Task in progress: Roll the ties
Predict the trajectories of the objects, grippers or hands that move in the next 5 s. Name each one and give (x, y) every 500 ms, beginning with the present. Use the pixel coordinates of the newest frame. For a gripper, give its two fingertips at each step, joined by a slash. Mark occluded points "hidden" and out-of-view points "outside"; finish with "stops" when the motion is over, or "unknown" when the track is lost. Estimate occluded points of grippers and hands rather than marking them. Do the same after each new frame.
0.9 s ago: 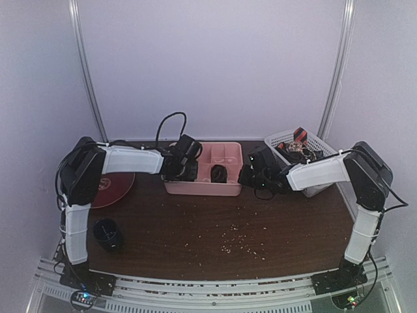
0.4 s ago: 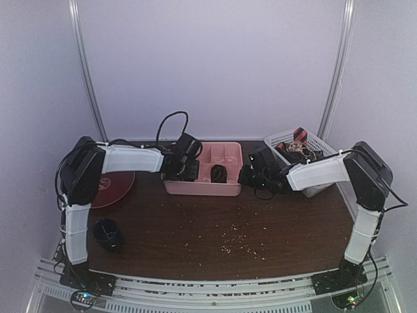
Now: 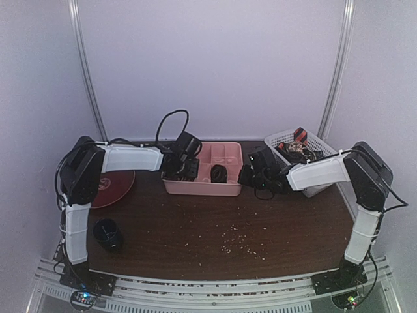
left gripper: (179, 181)/(192, 181) (179, 178)/(193, 179) (179, 179)/(193, 180) (179, 181)/(193, 182) (179, 182)/(193, 183) (179, 182)/(193, 183) (178, 180)/(193, 181) (178, 176)/(193, 177) (178, 172)/(192, 174) (177, 173)/(190, 175) (176, 176)/(189, 177)

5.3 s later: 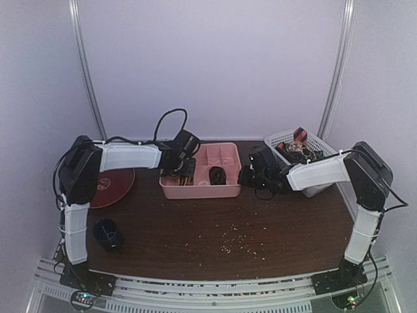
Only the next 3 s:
pink divided organizer box: (201, 171) (202, 170) (201, 170) (199, 171) (193, 160) stops
rolled brown patterned tie: (185, 178) (186, 176) (186, 175) (184, 173) (179, 162) stops
rolled dark tie: (218, 176) (218, 175) (218, 175) (216, 174) (208, 163) stops
left gripper: (176, 177)/(188, 179) (178, 175)/(190, 177) (178, 171)/(191, 172) (177, 158)/(190, 159) (180, 151)/(180, 163) (171, 155)/(170, 161) (154, 151)/(152, 154)
right gripper: (238, 179)/(242, 181) (238, 179)/(242, 181) (237, 179)/(241, 181) (235, 177)/(239, 179) (225, 164)/(229, 166) (238, 157)/(243, 164) (267, 156)/(278, 172)

